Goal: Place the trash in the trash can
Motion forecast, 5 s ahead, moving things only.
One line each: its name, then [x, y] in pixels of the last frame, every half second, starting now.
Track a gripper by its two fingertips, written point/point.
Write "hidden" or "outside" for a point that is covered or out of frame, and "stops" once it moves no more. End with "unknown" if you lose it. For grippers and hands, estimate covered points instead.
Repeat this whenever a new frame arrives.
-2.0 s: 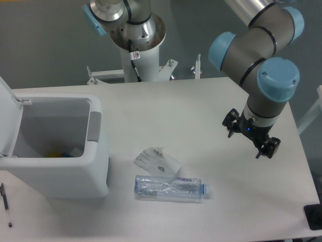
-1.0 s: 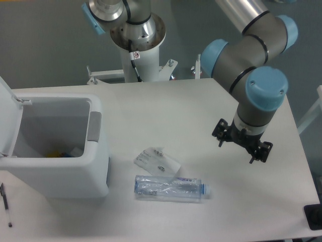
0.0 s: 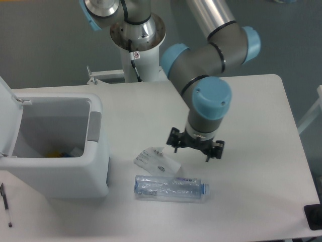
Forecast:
crumpled white paper wrapper: [157, 162] [157, 162] [159, 162] [161, 162] [163, 162] [169, 162] [175, 162] [178, 164] [179, 168] [176, 170] [140, 158]
gripper: [207, 157]/[179, 148] [183, 153]/[154, 152] [177, 152]/[150, 152] [172, 153]/[149, 154] [167, 154]/[153, 155] [164, 155]/[156, 155] [168, 154]/[165, 154] [175, 153]/[174, 153] [178, 158]/[177, 158] [174, 153]/[173, 153] [155, 144]/[154, 144]

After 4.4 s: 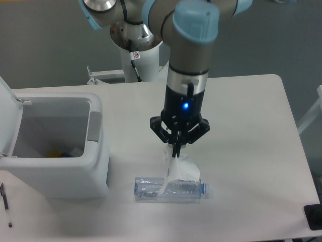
crumpled white paper wrapper: [180, 171] [144, 160] [108, 148] [79, 141] [71, 145] [64, 149] stops
gripper: [175, 153]/[174, 153] [158, 146]/[157, 146] [115, 117]/[114, 117] [76, 119]/[74, 119] [56, 122]/[42, 115] [73, 124]/[34, 106] [112, 135]/[71, 120] [150, 178]/[107, 165] [184, 200]/[147, 185] [179, 206]/[152, 185] [159, 202]/[138, 178]

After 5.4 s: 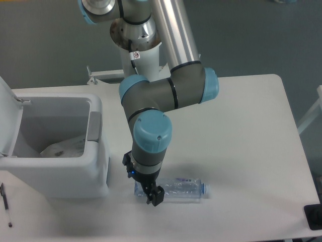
clear plastic bottle: [171, 189] [171, 189] [171, 189] [171, 189] [171, 189] [172, 188] [178, 188] [183, 188] [195, 197] [193, 201] [178, 198]
gripper: [149, 200]/[132, 176] [147, 199]/[131, 175] [150, 199]/[135, 175] [146, 200]/[132, 176] [147, 198]/[134, 175] [146, 200]/[135, 180] [144, 196]/[138, 185] [152, 204]/[147, 195] [171, 220]/[164, 212] [174, 231]/[165, 223] [165, 223]/[153, 213]

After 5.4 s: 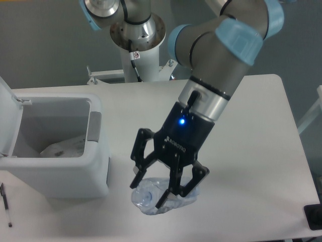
crumpled white paper wrapper: [64, 149] [64, 149] [64, 149] [64, 149] [64, 149] [63, 150] [62, 150] [57, 152] stops
clear plastic bottle: [165, 196] [132, 174] [92, 150] [59, 133] [43, 127] [53, 136] [63, 145] [69, 135] stops
gripper: [152, 202]/[138, 191] [123, 179]/[109, 167] [85, 150]/[71, 133] [45, 132]/[32, 114] [21, 124]/[9, 106] [22, 128]/[10, 109] [42, 137]/[24, 106] [87, 141]/[63, 109] [167, 148]/[134, 119] [212, 159]/[175, 136] [258, 171]/[222, 158]

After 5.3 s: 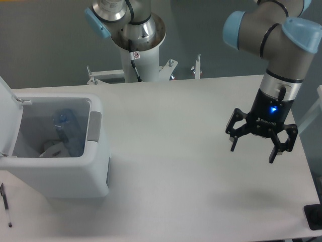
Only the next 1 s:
gripper: [268, 161]/[233, 150] [271, 144]/[242, 127] [272, 142]/[246, 123]

